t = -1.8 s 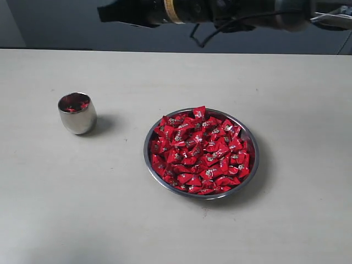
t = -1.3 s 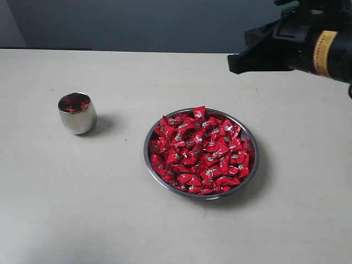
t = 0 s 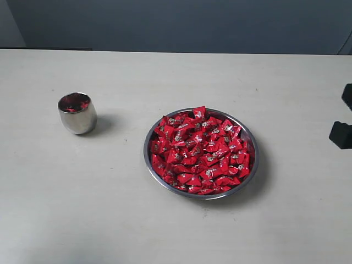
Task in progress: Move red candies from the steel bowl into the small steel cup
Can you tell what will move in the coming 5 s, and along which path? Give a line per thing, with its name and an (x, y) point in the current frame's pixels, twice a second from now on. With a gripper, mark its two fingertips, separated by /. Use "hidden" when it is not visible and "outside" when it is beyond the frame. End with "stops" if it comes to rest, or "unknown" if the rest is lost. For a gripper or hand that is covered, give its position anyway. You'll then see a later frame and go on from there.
robot's right gripper: (350, 87)/(350, 87) outside (287, 72)/(287, 71) (241, 129)/(241, 129) (240, 138)/(240, 138) (229, 141)/(229, 141) (193, 144)/(193, 144) (207, 102)/(207, 102) (289, 108)/(289, 108) (273, 128)/(273, 128) (305, 157)/(305, 157)

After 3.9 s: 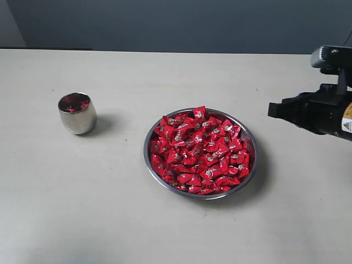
robot's right gripper: (284, 103)/(284, 103) (275, 124)/(275, 124) (310, 155)/(310, 155) (241, 132)/(241, 132) (232, 147)/(232, 147) (213, 152)/(213, 152) (251, 128)/(251, 128) (324, 85)/(324, 85) outside (313, 156)/(313, 156) (242, 155)/(242, 155)

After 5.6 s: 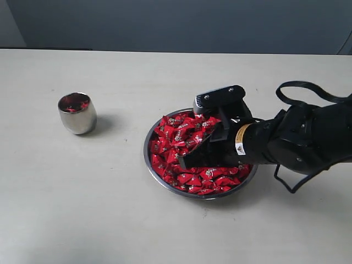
robot's right gripper: (200, 151)/(201, 150) (190, 137)/(207, 133) (190, 153)/(208, 150) (180, 154)/(199, 151) (176, 160)/(194, 158) (176, 162)/(194, 160) (177, 167)/(194, 164) (181, 163)/(191, 161) (186, 98)/(197, 96) (239, 102)/(251, 101) (258, 119)/(271, 117)

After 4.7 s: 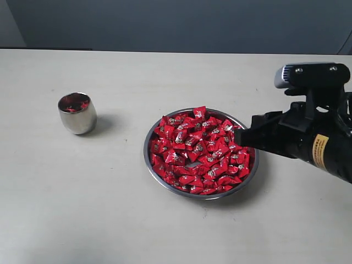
robot's right gripper: (253, 118)/(265, 117) (249, 113)/(261, 112) (206, 71)/(217, 68) (156, 45)/(165, 42) (109, 51)/(117, 47) (91, 67)/(97, 64) (60, 78)/(67, 75) (55, 90)/(62, 87) (60, 88)/(68, 86) (55, 92)/(69, 88) (55, 88)/(70, 85)

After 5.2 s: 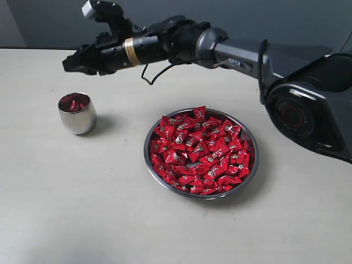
robot's right gripper: (61, 63)/(72, 61) (100, 6)/(100, 6) outside outside (279, 29)/(279, 29) (304, 105)/(304, 105) (273, 137)/(273, 137) (221, 121)/(221, 121) (205, 118)/(213, 118) (206, 115)/(220, 116) (205, 121)/(219, 122)

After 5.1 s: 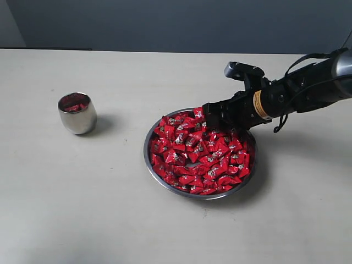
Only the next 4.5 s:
red wrapped candy: hidden hidden hidden hidden hidden (274, 112) hidden hidden (203, 52) (149, 58)
robot's right gripper: (205, 122)/(219, 123) (202, 119)/(215, 120) (197, 122)/(210, 125) (198, 124)/(204, 125) (198, 97)/(205, 99) (241, 93)/(249, 93) (295, 110)/(305, 110) (285, 90)/(295, 89) (201, 44)/(207, 43) (145, 50)/(151, 48)

